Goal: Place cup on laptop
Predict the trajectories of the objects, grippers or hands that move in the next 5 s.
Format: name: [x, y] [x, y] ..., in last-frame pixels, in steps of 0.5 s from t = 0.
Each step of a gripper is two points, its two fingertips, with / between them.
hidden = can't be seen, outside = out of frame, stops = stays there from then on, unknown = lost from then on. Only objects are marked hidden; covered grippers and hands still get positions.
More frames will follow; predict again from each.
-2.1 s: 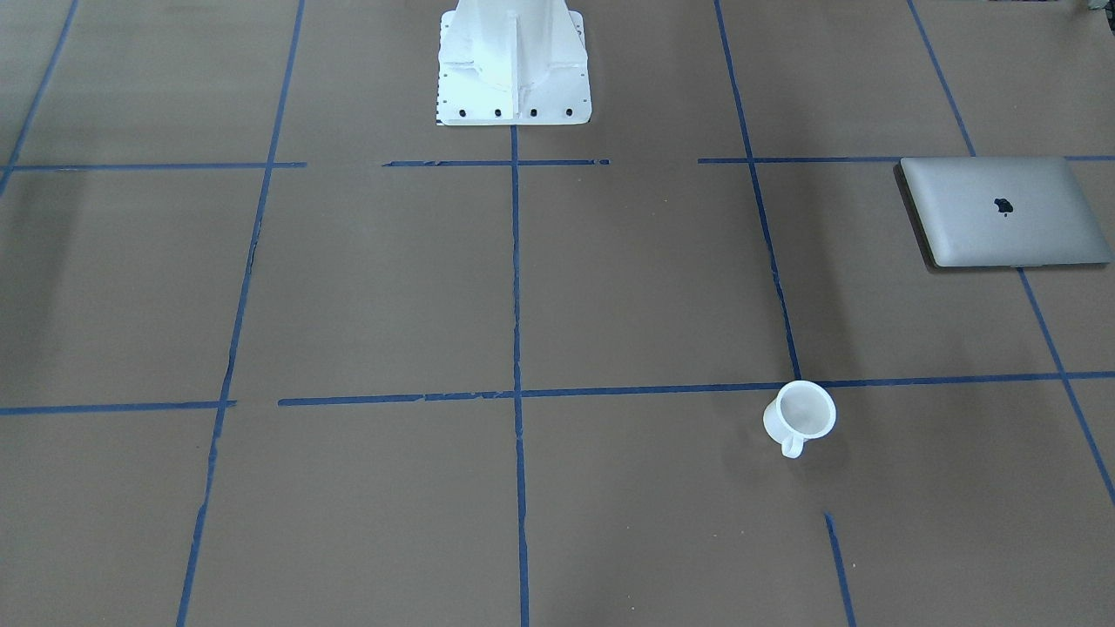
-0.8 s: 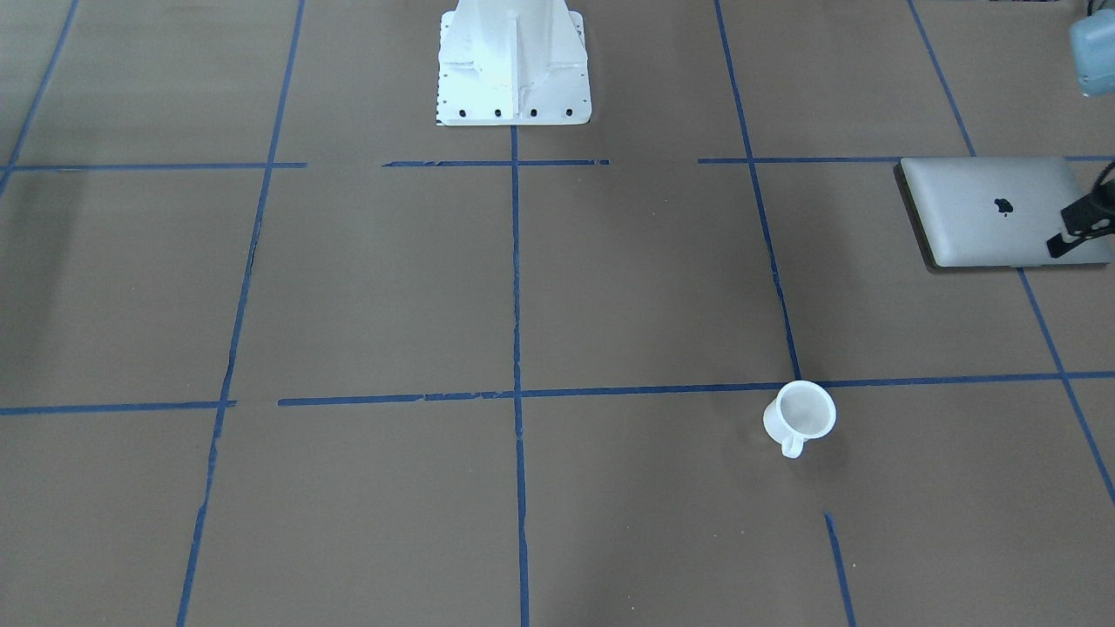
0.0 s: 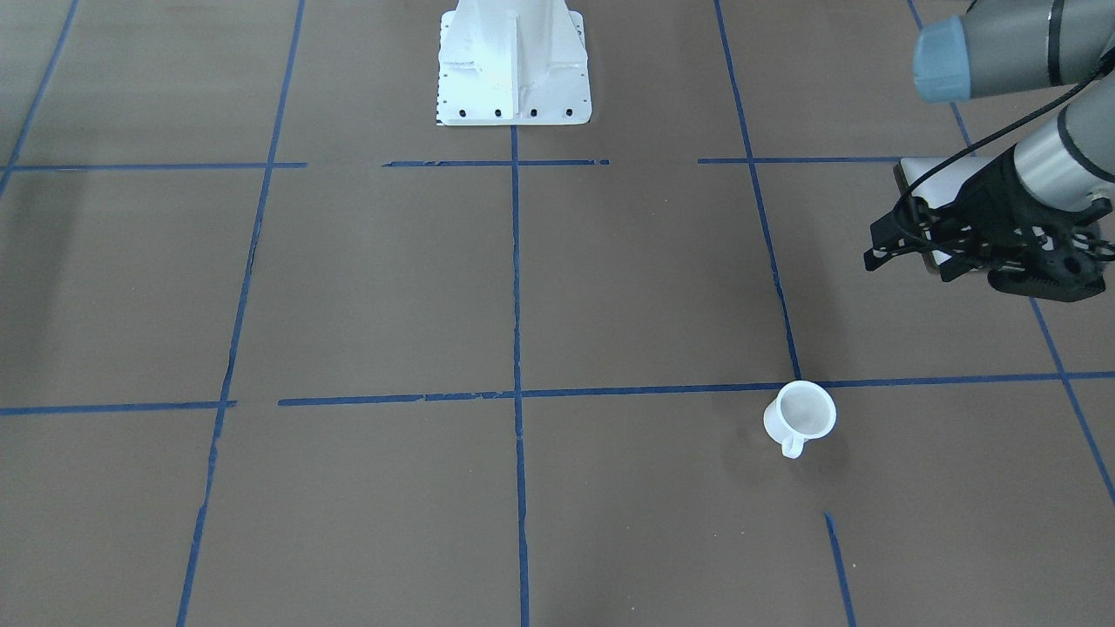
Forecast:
white cup with handle: [800, 416] [800, 416] [800, 416] [800, 416] [800, 416] [800, 416] [795, 414] [836, 375] [908, 312] [980, 249] [1025, 206]
robot's left gripper: [940, 276]/[870, 265] [905, 348]/[832, 344] [879, 430]/[807, 426] [842, 459]/[773, 455] [824, 458]/[758, 453] [812, 452]/[751, 446] [794, 455]/[766, 452] [824, 472]/[812, 471] [913, 431]/[900, 430] [1001, 307]/[989, 307] [1046, 237]/[1036, 237]

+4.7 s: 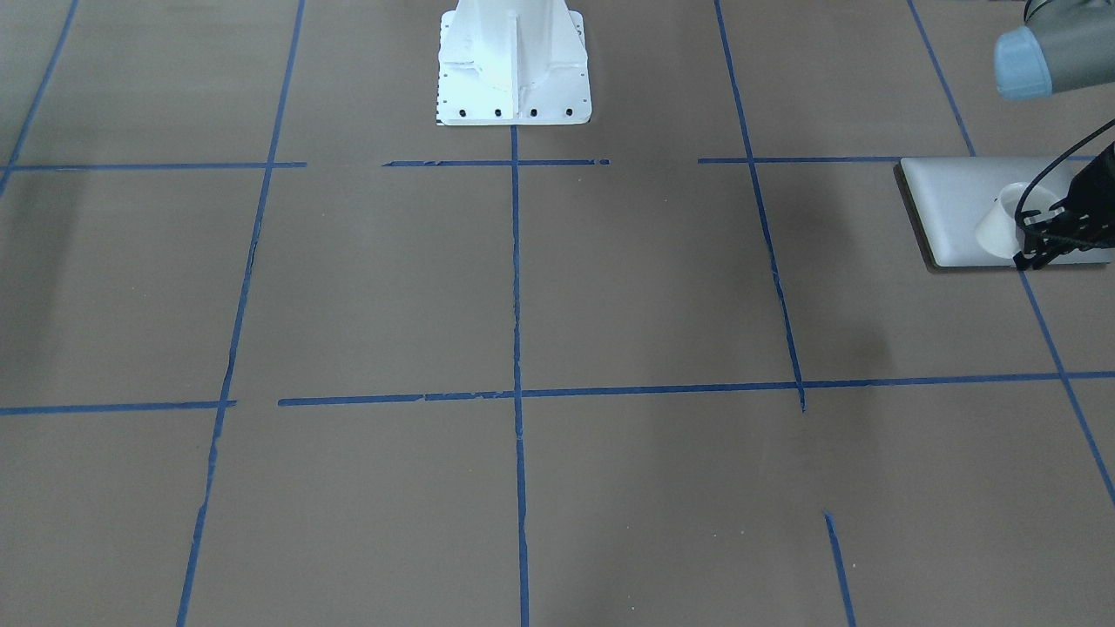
white cup with handle: [1012, 221] [1036, 193] [1038, 193] [1037, 196] [1037, 200] [1033, 202] stops
robot's left gripper: [1030, 265]/[1019, 266] [1052, 230]/[1042, 230] [1057, 237]/[1048, 238] [1056, 238]/[1047, 239] [1053, 238]/[1044, 239] [1046, 235]/[1038, 236] [1047, 230]/[1020, 232] [1053, 227]/[1002, 225] [1087, 244]/[1031, 236] outside/[1075, 260] outside

